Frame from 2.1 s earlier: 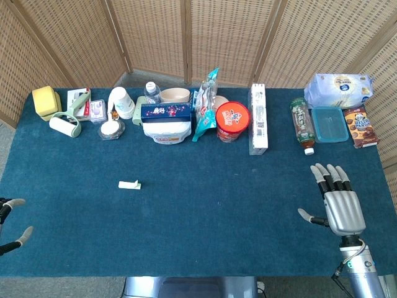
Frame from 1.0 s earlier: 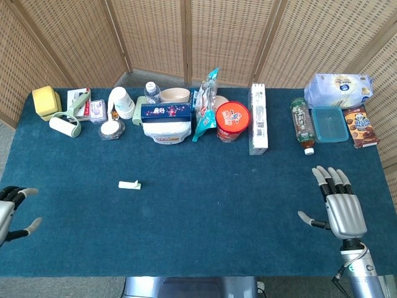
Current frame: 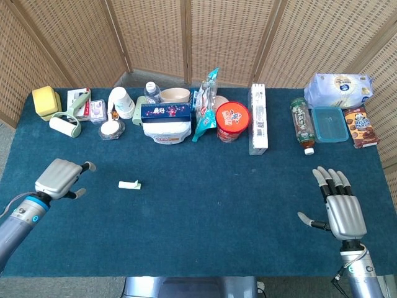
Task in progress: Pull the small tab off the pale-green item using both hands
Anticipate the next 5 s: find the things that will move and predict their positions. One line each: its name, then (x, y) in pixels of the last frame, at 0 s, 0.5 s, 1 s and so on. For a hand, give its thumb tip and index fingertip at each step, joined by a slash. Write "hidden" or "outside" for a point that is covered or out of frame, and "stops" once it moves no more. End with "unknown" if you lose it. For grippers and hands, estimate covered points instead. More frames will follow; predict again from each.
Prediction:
left robot hand: (85, 190)/(94, 169) (97, 189)/(103, 175) (110, 191)/(115, 178) (116, 190)/(121, 178) (119, 190)/(123, 179) (120, 190)/(125, 180) (121, 190)/(126, 180) (122, 190)/(126, 181) stops
right robot hand: (298, 213)/(313, 170) (301, 212)/(317, 169) (303, 211)/(321, 169) (307, 211)/(325, 169) (309, 212)/(330, 170) (311, 212)/(332, 170) (314, 212)/(336, 170) (317, 211)/(339, 170) (318, 211)/(342, 169) (319, 211)/(344, 169) (321, 212)/(346, 170)

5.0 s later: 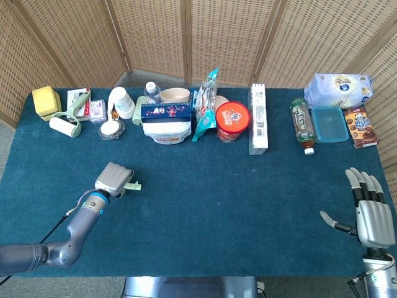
pale-green sticky note pad: (130, 186) (127, 183) (121, 180) (128, 181) (138, 180) (145, 178) (151, 178) (157, 180) (164, 181) (170, 183) (174, 184)
small pale-green paper tab: (133, 186) (130, 183) (124, 180) (130, 182) (141, 180) (148, 179) (154, 179) (159, 181) (167, 182) (172, 184) (176, 185)
left robot hand: (125, 189)/(127, 183) (121, 186)/(124, 180) (114, 182)/(117, 175) (121, 183)/(126, 175) (131, 180)/(135, 174) (138, 177)/(142, 172) (144, 177)/(148, 172) (150, 179)/(154, 174) (157, 181)/(162, 175) (163, 182)/(167, 177) (167, 182)/(171, 177)
right robot hand: (321, 212)/(346, 170) (316, 210)/(341, 168) (291, 207)/(307, 167) (261, 204)/(267, 176) (252, 193)/(257, 163) (248, 191)/(248, 166) (241, 192)/(236, 176) (231, 191)/(226, 178) (214, 194)/(208, 180) (203, 194)/(196, 181) (196, 195)/(188, 183)

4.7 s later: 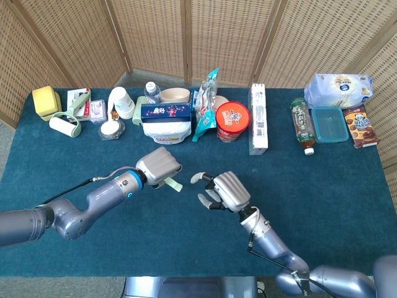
small pale-green paper tab: (174, 184) (177, 185) (180, 186) (180, 186) (181, 187) (181, 188) (180, 189) (180, 189) (180, 189) (181, 189) (189, 189)
left robot hand: (165, 182)/(169, 177) (168, 183)/(172, 178) (170, 183)/(175, 178) (171, 184)/(176, 178) (172, 184)/(177, 179) (172, 186)/(177, 181) (171, 186)/(176, 181) (171, 187)/(176, 182) (171, 187)/(176, 182) (167, 186)/(172, 180) (159, 184)/(163, 178)
right robot hand: (199, 194)/(192, 182) (194, 196)/(186, 183) (190, 198)/(182, 184) (188, 198)/(181, 185) (187, 198)/(181, 188) (186, 197)/(182, 189) (186, 197)/(183, 191) (185, 196)/(184, 193) (186, 195)/(185, 193) (188, 193)/(188, 191) (195, 192)/(195, 189)

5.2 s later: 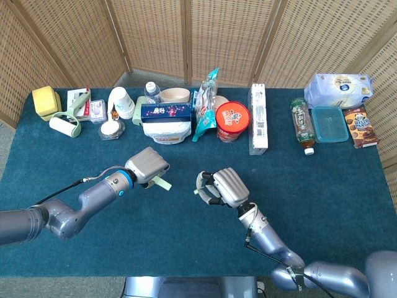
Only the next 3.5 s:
small pale-green paper tab: (202, 189) (233, 181) stops
left robot hand: (154, 182)/(158, 176) (148, 178)/(153, 172) (151, 178)/(155, 173) (153, 178)/(163, 166) (138, 181)/(153, 157) (84, 188)/(91, 159) (28, 216)/(26, 184) (22, 230)/(17, 199)
right robot hand: (199, 190)/(199, 188) (230, 181)/(228, 178) (246, 179)/(241, 168) (250, 178)/(245, 165) (258, 175)/(254, 162) (279, 173)/(277, 159) (302, 184)/(304, 168) (309, 190)/(311, 174)

